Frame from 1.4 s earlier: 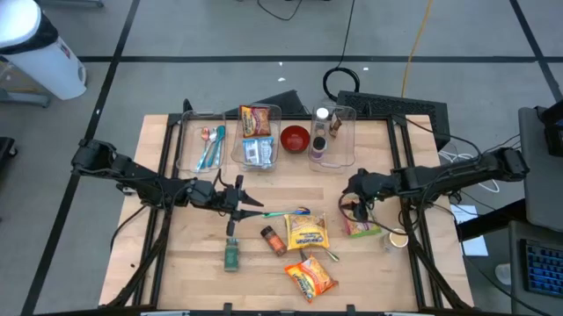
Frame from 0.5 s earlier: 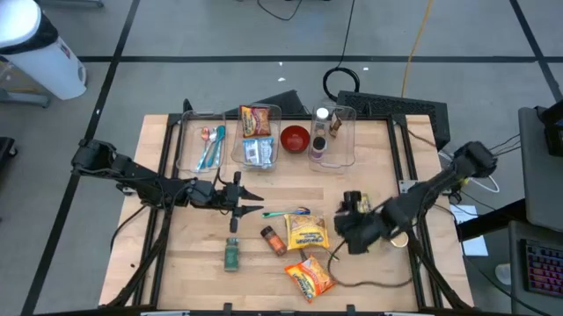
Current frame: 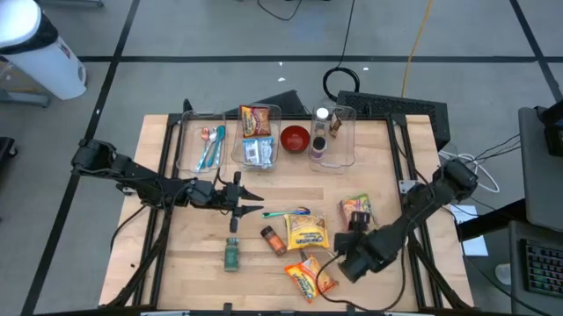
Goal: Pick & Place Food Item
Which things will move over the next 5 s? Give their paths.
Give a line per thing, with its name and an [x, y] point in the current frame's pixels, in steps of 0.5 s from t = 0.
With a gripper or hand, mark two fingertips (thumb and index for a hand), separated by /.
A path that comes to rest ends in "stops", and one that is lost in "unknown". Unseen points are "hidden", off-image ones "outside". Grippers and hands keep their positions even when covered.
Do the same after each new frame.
green and pink noodle packet: [359, 216] [359, 216] [359, 216] [359, 216] [358, 215] [348, 211] [324, 208] [304, 203] [303, 190] [301, 182] [299, 177]
robot's left gripper: [264, 201]/[264, 208] [264, 201]/[264, 208] [264, 202]/[264, 209] [263, 207]/[262, 214] [263, 204]/[262, 211] [263, 202]/[263, 209] [268, 196]/[268, 203] [289, 185]/[289, 200] [309, 177]/[308, 195] [308, 171]/[308, 179] [307, 167]/[306, 174]
robot's right gripper: [350, 245]/[351, 230] [354, 255]/[356, 239] [350, 244]/[353, 230] [351, 240]/[353, 227] [353, 227]/[354, 222] [346, 212]/[346, 212] [338, 197]/[338, 197] [312, 192]/[312, 192] [308, 181]/[308, 181] [307, 172]/[307, 172] [303, 169]/[303, 169]

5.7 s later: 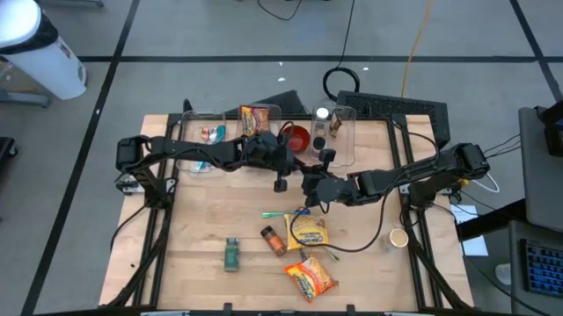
green and pink noodle packet: [299, 171] [299, 169] [296, 150] [266, 112] [261, 109] [261, 114] [261, 118] [261, 122] stops
hand on the left: outside outside outside outside outside outside outside [230, 311]/[221, 300] [227, 307]/[218, 292] [225, 304]/[217, 288] [222, 302]/[213, 285]
robot's left gripper: [304, 164]/[304, 168] [305, 166]/[305, 166] [292, 147]/[292, 147] [262, 110]/[262, 110] [259, 103]/[259, 103] [264, 115]/[264, 116] [264, 120]/[264, 121] [263, 116]/[263, 117] [258, 110]/[261, 117] [256, 103]/[262, 114] [251, 97]/[258, 108]
robot's right gripper: [300, 166]/[300, 166] [301, 166]/[301, 165] [306, 167]/[311, 157] [315, 165]/[323, 153] [315, 172]/[320, 160] stops

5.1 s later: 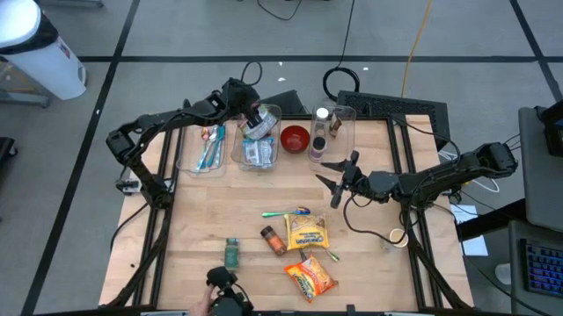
robot's left gripper: [250, 94]/[258, 105] [252, 84]/[260, 97] [243, 107]/[246, 121] [234, 132]/[234, 148] [235, 137]/[233, 153] [239, 153]/[235, 168] [242, 157]/[239, 173] [246, 159]/[245, 175] [256, 174]/[254, 189] [256, 182]/[255, 197] [242, 192]/[245, 206]
robot's right gripper: [316, 174]/[321, 164] [316, 174]/[321, 164] [309, 173]/[314, 163] [304, 169]/[310, 160] [301, 176]/[305, 167] [300, 189]/[303, 179] [301, 191]/[303, 182] [300, 190]/[302, 180] [299, 185]/[301, 174] [298, 190]/[299, 179] [300, 207]/[299, 195]

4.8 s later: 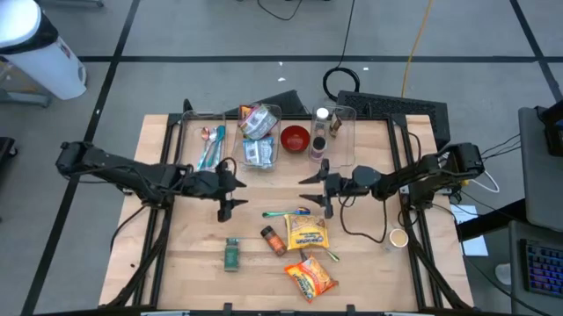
green spice jar: [231, 255] [231, 255] [231, 255] [231, 255] hidden hidden hidden hidden hidden hidden [231, 243]
robot's left gripper: [247, 186]/[248, 201] [235, 205]/[239, 218] [230, 220]/[237, 230] [226, 250]/[239, 257] [217, 259]/[232, 261] [222, 259]/[238, 260] [216, 259]/[232, 259] [215, 256]/[230, 257] [219, 256]/[234, 258] [220, 257]/[234, 259] [219, 246]/[231, 250]
robot's right gripper: [299, 195]/[298, 183] [300, 222]/[297, 210] [303, 244]/[299, 231] [311, 257]/[307, 245] [325, 278]/[320, 266] [329, 281]/[324, 269] [328, 279]/[323, 267] [327, 276]/[322, 264] [327, 276]/[322, 264] [325, 275]/[321, 262] [323, 273]/[319, 260]

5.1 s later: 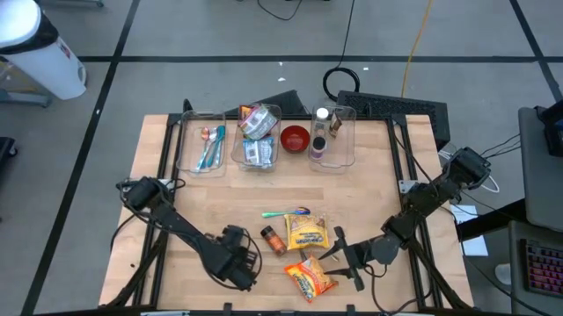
green spice jar: [231, 243] [250, 227] [279, 225] [295, 219] [297, 216] [300, 212] [302, 212] [302, 211] [299, 205] [311, 181] [324, 151]
robot's left gripper: [224, 243]/[235, 247] [245, 228]/[255, 235] [273, 225]/[278, 236] [288, 218]/[291, 230] [291, 212]/[293, 225] [293, 207]/[294, 220] [295, 207]/[296, 220] [295, 202]/[298, 221] [294, 192]/[298, 217] [261, 164]/[267, 189] [256, 180]/[258, 202]
robot's right gripper: [323, 273]/[319, 261] [315, 265]/[311, 250] [314, 254]/[309, 233] [309, 234]/[306, 214] [305, 224]/[302, 206] [303, 220]/[300, 202] [303, 218]/[301, 204] [303, 218]/[301, 205] [302, 211]/[301, 199] [314, 190]/[314, 178] [327, 153]/[330, 142]

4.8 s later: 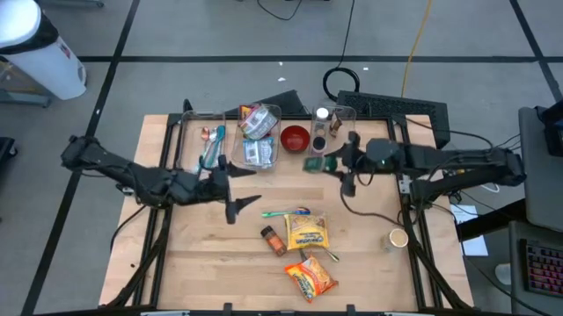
green spice jar: [320, 164] [329, 132] [340, 118] [342, 118] [343, 118] [343, 118] [343, 118] [341, 118] stops
robot's right gripper: [322, 169]/[324, 156] [325, 137]/[329, 126] [334, 124]/[339, 113] [338, 133]/[341, 123] [347, 129]/[350, 119] [344, 128]/[347, 118] [343, 125]/[346, 116] [342, 124]/[345, 115] stops

